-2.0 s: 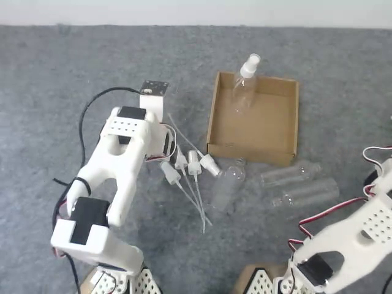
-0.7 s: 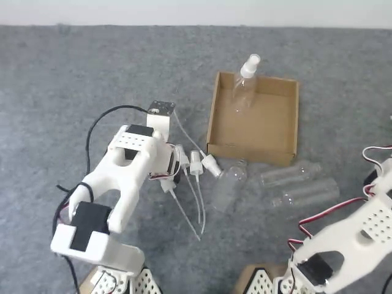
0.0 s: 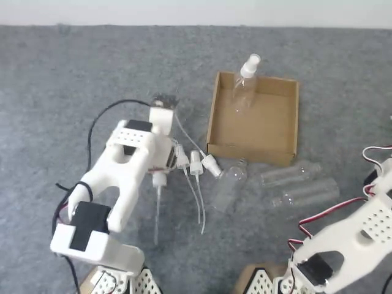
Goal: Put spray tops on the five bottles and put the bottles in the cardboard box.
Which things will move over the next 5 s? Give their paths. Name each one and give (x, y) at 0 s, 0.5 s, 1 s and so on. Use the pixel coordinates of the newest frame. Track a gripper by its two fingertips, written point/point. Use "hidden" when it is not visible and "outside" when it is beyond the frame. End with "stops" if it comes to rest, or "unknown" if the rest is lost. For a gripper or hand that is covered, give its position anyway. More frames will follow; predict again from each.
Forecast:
white spray top: (159, 194) (151, 175) (150, 176) (145, 178) (139, 183) (134, 188) (133, 189) (133, 189) (133, 189) (133, 189) (131, 182)
left gripper: (153, 173)/(167, 174) (146, 151)/(163, 155) (143, 151)/(161, 156) (144, 159)/(159, 164) (137, 163)/(152, 166) (131, 166)/(145, 169) (129, 167)/(143, 169) (129, 167)/(143, 169) (129, 167)/(143, 169) (129, 167)/(143, 169) (127, 159)/(142, 161)
right gripper: (365, 183)/(387, 190) (365, 183)/(387, 190) (365, 183)/(387, 190) (365, 181)/(387, 188) (364, 176)/(386, 183) (364, 171)/(386, 179) (365, 168)/(386, 176) (365, 168)/(386, 176) (365, 168)/(385, 175) (364, 167)/(385, 174) (349, 156)/(370, 162)

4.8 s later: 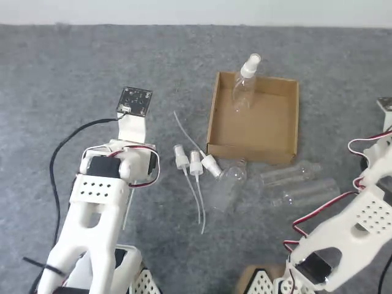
white spray top: (133, 189) (129, 173) (125, 156) (98, 116) (96, 105) (112, 103) (130, 115) (139, 125) (143, 131) (154, 135) (165, 143)
clear plastic bottle: hidden hidden hidden hidden hidden (179, 187) (179, 187) (179, 184) (178, 174) (183, 167) (183, 166)
left gripper: (129, 167)/(143, 169) (125, 147)/(140, 149) (120, 128)/(137, 130) (86, 96)/(107, 93) (77, 86)/(100, 78) (91, 84)/(112, 75) (115, 96)/(134, 89) (124, 107)/(142, 102) (129, 113)/(147, 110) (139, 118)/(159, 116) (117, 107)/(140, 107)
right gripper: (364, 167)/(385, 174) (327, 141)/(349, 144) (289, 115)/(313, 113) (209, 147)/(230, 133) (154, 181)/(174, 164) (151, 178)/(171, 161) (150, 178)/(171, 160) (150, 176)/(169, 156) (148, 168)/(163, 145) (153, 160)/(167, 141) (153, 153)/(172, 137)

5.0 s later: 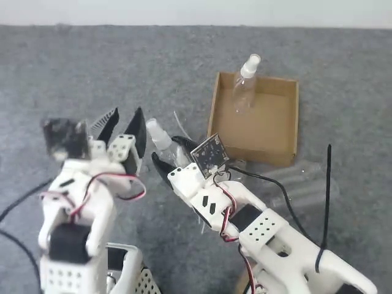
white spray top: (165, 143) (168, 145) (168, 146) (168, 147) (168, 147) (194, 109) (201, 99) (199, 117) hidden hidden hidden
clear plastic bottle: (183, 166) (186, 168) (186, 168) (186, 168) (186, 168) (202, 135) (207, 126) (204, 141) (236, 134) (261, 126) hidden
left gripper: (117, 107)/(140, 107) (146, 113)/(164, 116) (134, 111)/(153, 113) (124, 113)/(143, 111) (132, 113)/(150, 113) (121, 132)/(141, 135) (160, 143)/(202, 166) (162, 142)/(201, 169) (163, 144)/(202, 170) (164, 147)/(203, 170) (165, 148)/(203, 171)
right gripper: (153, 153)/(172, 137) (156, 155)/(175, 140) (156, 154)/(176, 139) (156, 155)/(175, 140) (156, 155)/(175, 140) (176, 112)/(205, 102) (184, 105)/(214, 96) (180, 122)/(210, 111) (236, 96)/(255, 92) (284, 75)/(295, 75) (272, 97)/(284, 95)

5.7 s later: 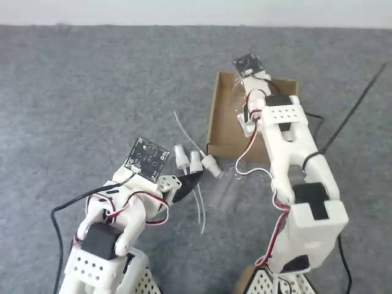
clear plastic bottle: hidden (293, 156) hidden hidden hidden hidden hidden (352, 207) stops
clear bottle with spray top: (243, 85) (250, 80) (251, 81) (251, 84) (251, 86) (248, 84) stops
right gripper: (252, 130)/(267, 126) (256, 131)/(275, 128) (285, 139)/(305, 139) (319, 149)/(341, 151) (354, 158)/(377, 164) (365, 187)/(385, 197) (354, 195)/(374, 205) (352, 192)/(372, 184) (361, 202)/(368, 164) (359, 210)/(359, 166) (352, 211)/(363, 172)

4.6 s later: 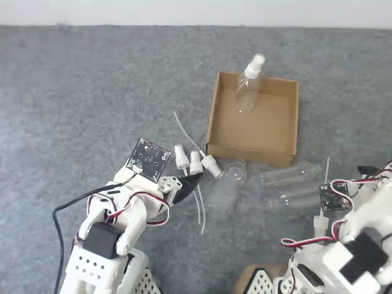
white spray top: (322, 213) (318, 214) (324, 213) (327, 214) (328, 214) (327, 214) hidden hidden hidden hidden (364, 184)
clear plastic bottle: (352, 207) (352, 207) (361, 214) hidden (364, 183) (358, 185) hidden hidden hidden hidden (356, 187)
left gripper: (165, 151)/(203, 173) (165, 151)/(203, 173) (165, 151)/(203, 173) (165, 151)/(203, 172) (140, 148)/(182, 163) (134, 148)/(176, 163) stops
right gripper: (358, 211)/(358, 167) (350, 211)/(364, 173) (362, 223)/(379, 200) (368, 222)/(388, 215) (357, 201)/(379, 205) (351, 193)/(374, 198) (324, 203)/(350, 208) (306, 218)/(331, 221) (315, 217)/(337, 220) (331, 206)/(351, 210) (350, 192)/(367, 197)

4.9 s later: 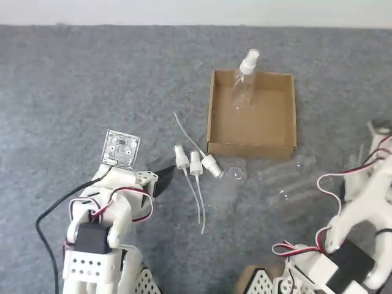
white spray top: (356, 191) hidden hidden hidden (170, 181) stops
left gripper: (134, 149)/(176, 165) (111, 154)/(146, 164) (86, 160)/(114, 163) (86, 161)/(113, 164) (94, 168)/(117, 177) (115, 173)/(131, 187) (142, 173)/(149, 191) (168, 173)/(167, 195) (178, 173)/(174, 196) stops
right gripper: (344, 197)/(361, 202) (267, 182)/(282, 180) (174, 176)/(185, 166) (164, 193)/(177, 182) (185, 184)/(200, 171) (230, 181)/(247, 170) (282, 188)/(301, 179) (334, 196)/(356, 188) (355, 199)/(377, 191) stops

